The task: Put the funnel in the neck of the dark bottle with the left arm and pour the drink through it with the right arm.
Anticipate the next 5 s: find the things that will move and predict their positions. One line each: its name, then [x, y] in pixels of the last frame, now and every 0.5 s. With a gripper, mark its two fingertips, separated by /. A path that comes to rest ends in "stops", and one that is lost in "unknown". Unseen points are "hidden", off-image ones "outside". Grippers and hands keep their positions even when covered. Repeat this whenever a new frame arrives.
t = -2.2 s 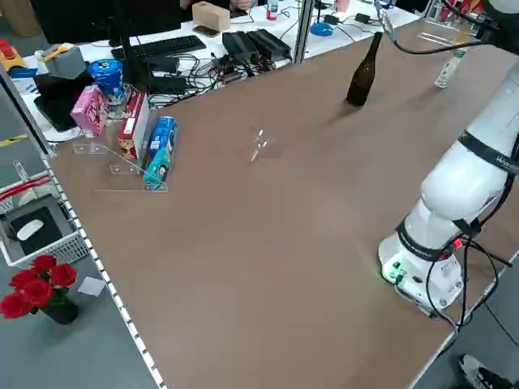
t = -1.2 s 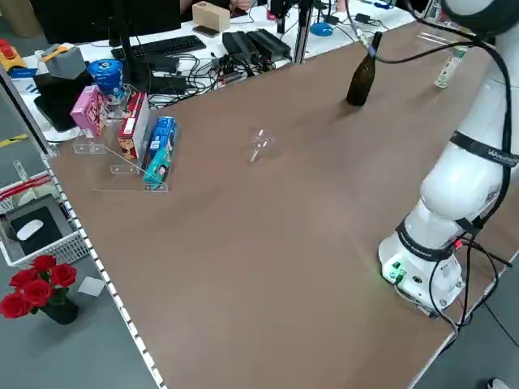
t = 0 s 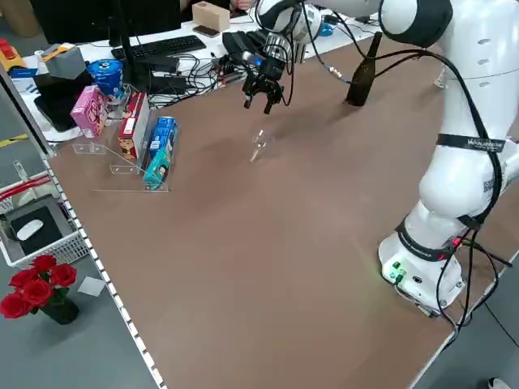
clear glass funnel: [261, 143] [264, 142] [267, 141] [274, 132] [299, 92] [332, 58] [364, 24] [389, 4] [395, 6] [391, 10] [387, 13]
left gripper: [247, 108]/[267, 113] [251, 115]/[265, 120] [255, 123]/[263, 126] [263, 121]/[266, 123] [281, 91]/[285, 92] outside outside outside [384, 4]/[388, 5] [380, 8]/[384, 9] [377, 11]/[380, 12]
right gripper: outside outside outside outside outside outside outside [456, 41]/[474, 53] [451, 45]/[470, 58] [446, 48]/[467, 62] [442, 52]/[463, 66]

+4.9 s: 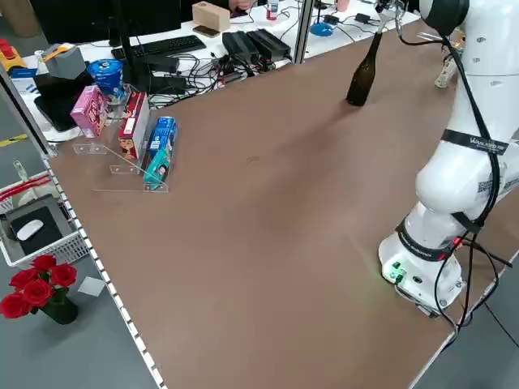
small clear drink bottle: [450, 68] [450, 68] [450, 68] [450, 68] [450, 68] [450, 68] [450, 68] [453, 60] [455, 53] hidden hidden
left gripper: [377, 11]/[380, 12] [377, 11]/[380, 12] [375, 11]/[380, 12] [374, 13]/[382, 12] [372, 14]/[383, 12] [357, 15]/[365, 16] [343, 16]/[347, 20] [337, 31]/[350, 23] [335, 49]/[358, 35] [341, 58]/[365, 51] [359, 60]/[374, 52]
right gripper: [443, 50]/[464, 65] [441, 59]/[462, 71] [440, 64]/[460, 75] [439, 66]/[459, 76] [439, 69]/[457, 78] [440, 67]/[456, 76] [441, 66]/[454, 74] outside outside outside outside

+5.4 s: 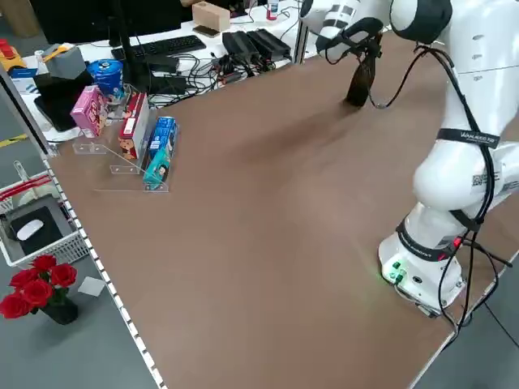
left gripper: [373, 62]/[380, 52] [373, 55]/[380, 45] [374, 52]/[381, 42] stops

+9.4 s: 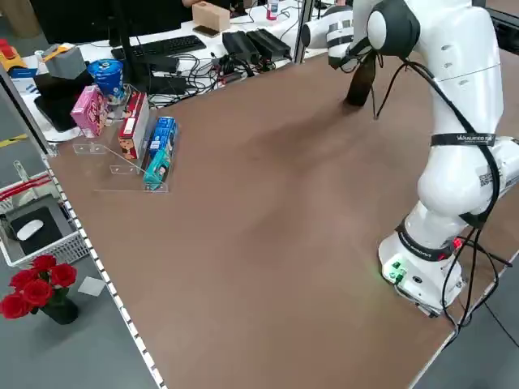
small clear drink bottle: hidden hidden hidden hidden hidden hidden [443, 43] [449, 58] [449, 59] [446, 60] [443, 61]
left gripper: [375, 51]/[382, 42] [369, 54]/[377, 41] [353, 52]/[364, 39] [323, 43]/[338, 35] [292, 34]/[312, 31] [274, 26]/[297, 25] [275, 19]/[297, 16] [276, 11]/[298, 8] [284, 15]/[306, 8] [286, 13]/[308, 6] [285, 11]/[307, 4]
right gripper: outside outside outside outside outside outside [440, 39]/[446, 50] [444, 55]/[448, 64] [443, 57]/[448, 66] [440, 58]/[446, 67] [437, 59]/[443, 68]

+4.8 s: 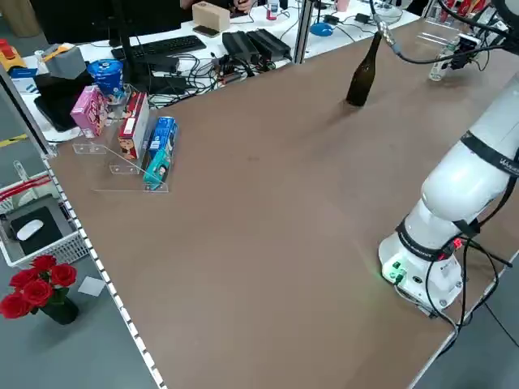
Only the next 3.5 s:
right gripper: [438, 59]/[444, 68] [436, 60]/[443, 69] [434, 60]/[444, 69] [431, 60]/[446, 70] [444, 48]/[459, 58] [456, 36]/[472, 46] outside outside

